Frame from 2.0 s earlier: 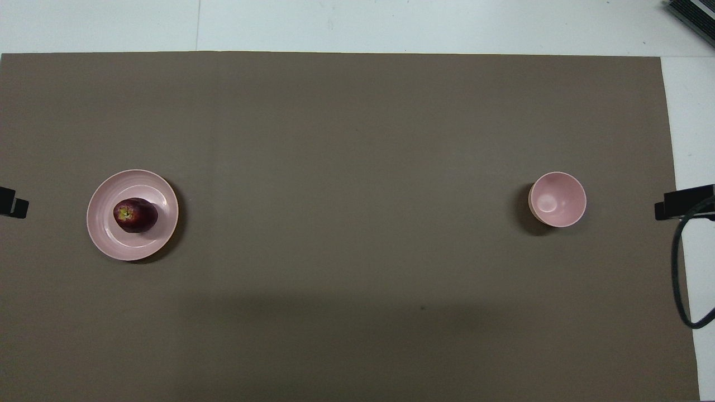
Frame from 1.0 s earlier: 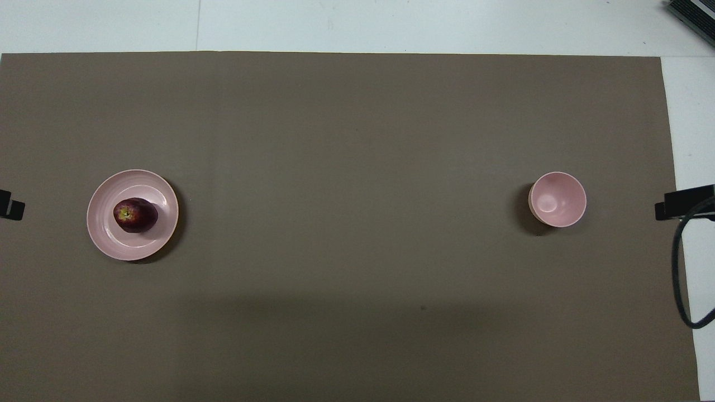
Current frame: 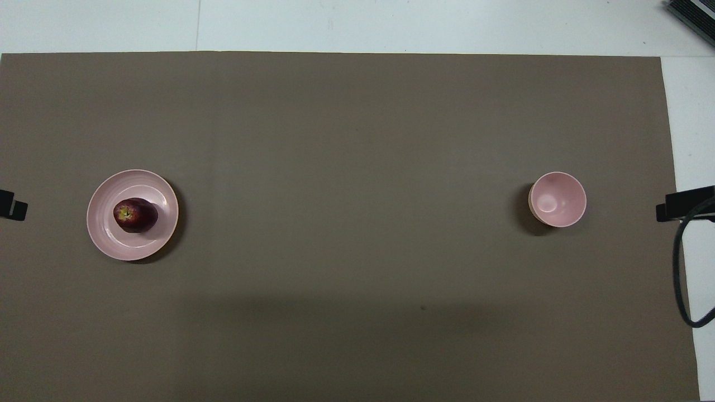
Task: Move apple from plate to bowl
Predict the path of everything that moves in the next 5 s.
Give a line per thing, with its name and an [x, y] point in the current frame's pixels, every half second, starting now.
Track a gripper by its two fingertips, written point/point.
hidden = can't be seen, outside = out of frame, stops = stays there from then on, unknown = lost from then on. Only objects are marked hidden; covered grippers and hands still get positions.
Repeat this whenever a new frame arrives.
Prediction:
dark red apple: [135, 214] [135, 214] [135, 214] [135, 214] [135, 214] [135, 214] [135, 214] [149, 210] [205, 208] [274, 207] [330, 202]
robot's left gripper: [17, 211]/outside [31, 203]/outside [84, 191]/[26, 188] [122, 194]/[72, 190] [148, 201]/[105, 198] [146, 206]/[110, 202] [144, 206]/[114, 202] [159, 201]/[128, 197] [216, 197]/[186, 194] [280, 191]/[252, 195] [330, 183]/[306, 195]
robot's right gripper: outside/[663, 213] outside/[654, 218] outside/[650, 219] [713, 224]/[646, 221] [712, 225]/[646, 221] [712, 225]/[645, 221] [711, 225]/[645, 221] [691, 225]/[629, 221] [672, 227]/[622, 214] [641, 254]/[596, 221] [591, 265]/[556, 215]

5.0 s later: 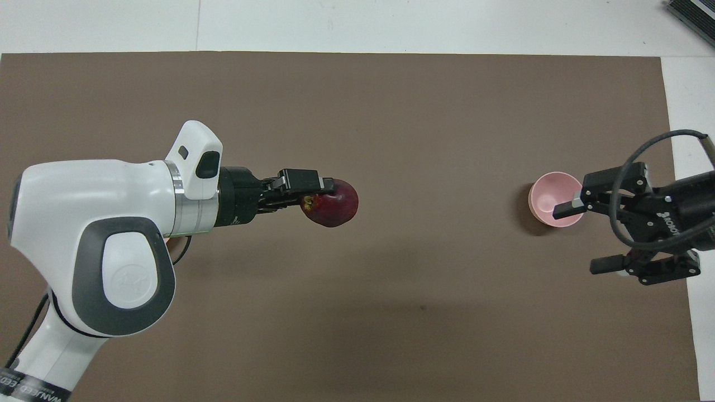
dark red apple: [330, 202] [365, 178] [433, 205] [446, 213] [447, 214] [447, 214] [446, 216] [449, 215] [480, 210] [534, 206] [563, 197]
robot's left gripper: [330, 184]/[306, 195] [360, 157]/[342, 176] [428, 188]/[404, 203] [441, 198]/[415, 212] [442, 199]/[416, 213] [441, 199]/[415, 213] [441, 199]/[415, 213] [437, 195]/[410, 211] [405, 170]/[374, 193] [354, 174]/[315, 190] [254, 194]/[204, 196]
robot's right gripper: [591, 265]/[556, 216] [532, 251]/[506, 193] [480, 234]/[461, 173] [473, 234]/[453, 174] [462, 240]/[440, 180] [453, 240]/[433, 188] [452, 238]/[433, 190] [453, 238]/[434, 189] [484, 226]/[464, 182] [548, 215]/[516, 195] [581, 186]/[547, 189]

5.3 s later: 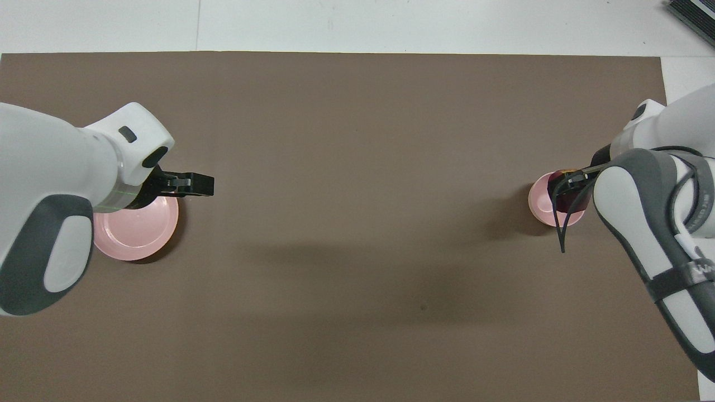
dark red apple: [571, 191] [567, 187] [562, 188] [559, 190] [558, 192] [557, 195] [556, 197] stops
robot's left gripper: [204, 188]/[151, 188] [93, 195]/[27, 188] [49, 209]/outside [39, 206]/outside [39, 200]/outside [43, 200]/outside [47, 200]/outside [42, 201]/outside [36, 200]/outside stops
robot's right gripper: [584, 184]/[551, 191] [580, 180]/[548, 187] [577, 182]/[545, 189] [575, 183]/[544, 190] [573, 185]/[543, 192] [573, 190]/[543, 197] [573, 192]/[543, 199] [579, 191]/[541, 200] [588, 181]/[548, 189] [605, 183]/[557, 185] [672, 202]/[612, 199]

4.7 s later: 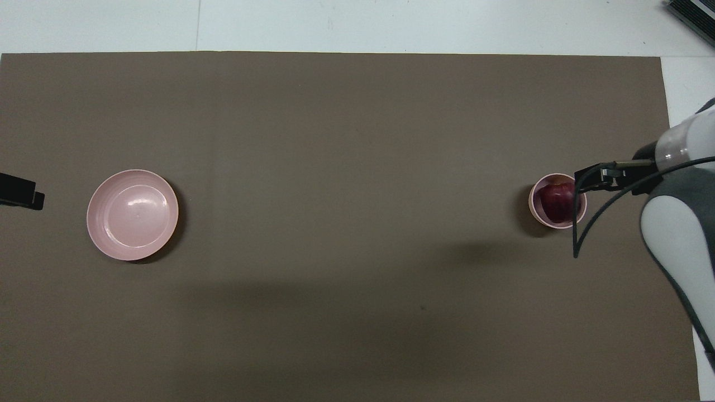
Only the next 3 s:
robot's right gripper: [633, 189]/[580, 187] [699, 214]/[634, 210] outside/[659, 225] outside/[662, 229] outside/[668, 233] outside/[666, 230] outside/[666, 230]

